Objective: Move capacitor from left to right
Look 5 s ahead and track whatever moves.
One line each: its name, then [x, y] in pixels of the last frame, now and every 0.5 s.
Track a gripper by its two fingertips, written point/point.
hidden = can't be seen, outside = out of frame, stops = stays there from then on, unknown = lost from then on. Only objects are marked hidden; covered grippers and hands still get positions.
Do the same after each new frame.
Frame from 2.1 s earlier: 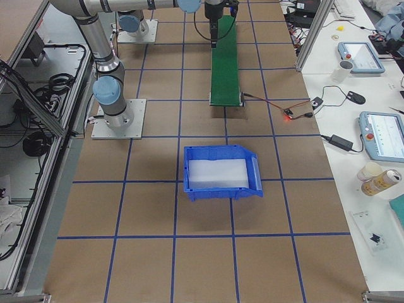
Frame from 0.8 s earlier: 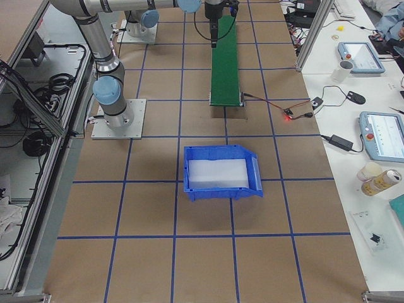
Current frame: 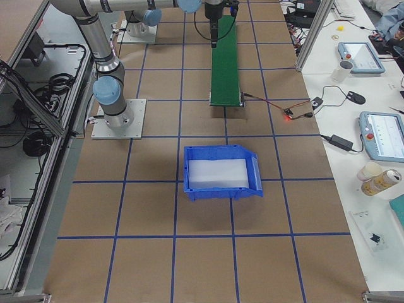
robot's left gripper: outside outside outside outside outside outside [224, 1]/[224, 3] [228, 10]/[228, 13] [229, 13]/[229, 16] outside/[227, 5] outside

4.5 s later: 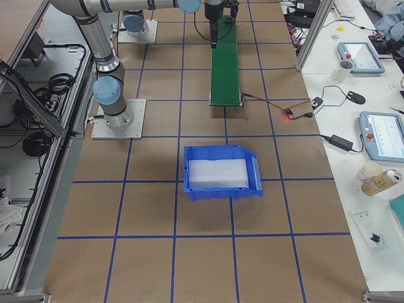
robot's left gripper: outside/[227, 5] outside outside stops
robot's right gripper: [213, 37]/[214, 48] [215, 38]/[215, 49] [225, 52]/[225, 63] [229, 66]/[230, 77] [229, 75]/[230, 86] [230, 77]/[230, 89] [230, 77]/[231, 89] [230, 75]/[230, 87] stops

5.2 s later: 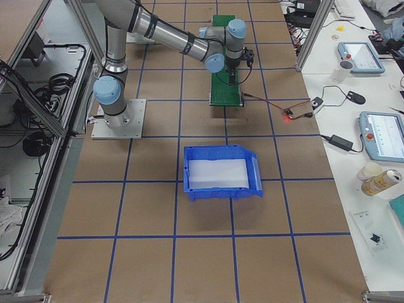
small black capacitor: hidden hidden hidden [231, 87] [233, 91] [235, 96] [235, 108] [230, 143] [225, 168] [224, 175] [223, 175]
robot's right gripper: [230, 72]/[231, 85] [230, 71]/[230, 83] [229, 74]/[230, 86] [230, 80]/[230, 88] [234, 84]/[234, 88] [237, 85]/[237, 89] [236, 104]/[236, 109] [227, 142]/[229, 148] [223, 168]/[225, 175] [222, 169]/[225, 179] [222, 148]/[227, 166]

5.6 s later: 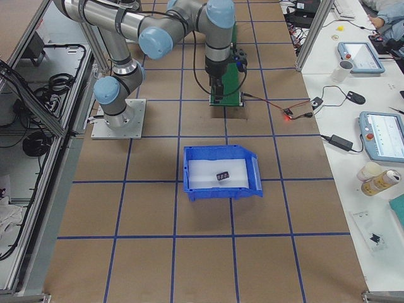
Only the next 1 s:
robot's right gripper: [212, 84]/[216, 101] [207, 50]/[209, 64] [206, 38]/[208, 51]

